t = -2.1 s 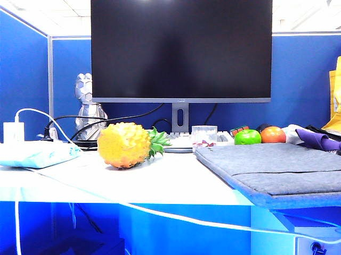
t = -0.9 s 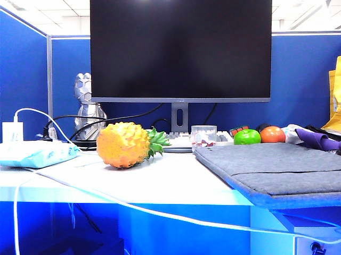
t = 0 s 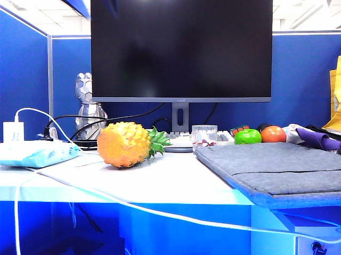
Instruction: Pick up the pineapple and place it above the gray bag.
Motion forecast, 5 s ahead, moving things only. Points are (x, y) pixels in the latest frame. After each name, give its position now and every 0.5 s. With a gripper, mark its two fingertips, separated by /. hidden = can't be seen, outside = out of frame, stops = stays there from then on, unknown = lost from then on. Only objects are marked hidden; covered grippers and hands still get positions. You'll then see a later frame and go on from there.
pineapple: (131, 145) (131, 145) (131, 145) (131, 144) (133, 144) (135, 144) (152, 134) (175, 120) (210, 97) (247, 102) (275, 107)
robot's left gripper: (87, 19)/(116, 18) (122, 75)/(148, 75) (137, 96)/(161, 100) (133, 124)/(155, 130) (149, 137)/(170, 142) (163, 145)/(170, 146) (180, 111)/(181, 111) (184, 97)/(184, 97) (210, 55)/(210, 54) (254, 27)/(254, 26) (271, 73)/(271, 72)
robot's right gripper: outside outside (278, 10)/(299, 44) outside/(259, 34) outside/(258, 33) outside/(258, 32) (240, 14)/(258, 47) (240, 17)/(258, 49) (252, 43)/(275, 66) (288, 47)/(313, 69) (286, 42)/(309, 65)

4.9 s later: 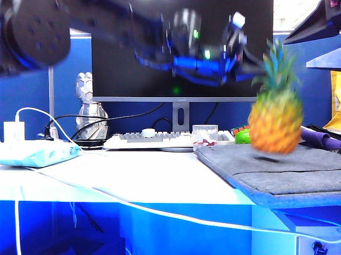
pineapple: (276, 106) (270, 111) (266, 113) (265, 114) (262, 114) stops
robot's left gripper: (271, 67)/(271, 66) (265, 77)/(266, 77) (263, 78)/(263, 77) (259, 80)/(260, 79) (246, 97)/(265, 77) (224, 98)/(242, 80) (201, 87)/(221, 74) (151, 15)/(177, 1) outside outside outside
robot's right gripper: (286, 42)/(309, 65) (286, 42)/(309, 65) (286, 42)/(309, 65) (286, 43)/(309, 65) (286, 44)/(310, 66) (286, 43)/(310, 66) (287, 47)/(312, 68) (296, 24)/(323, 48) outside outside outside

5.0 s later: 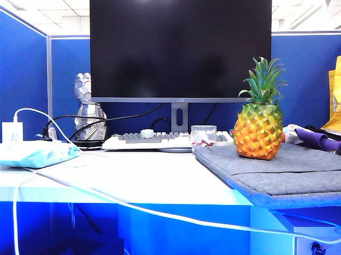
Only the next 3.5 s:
robot's left gripper: outside outside outside outside/(2, 80) outside/(4, 74) outside outside outside

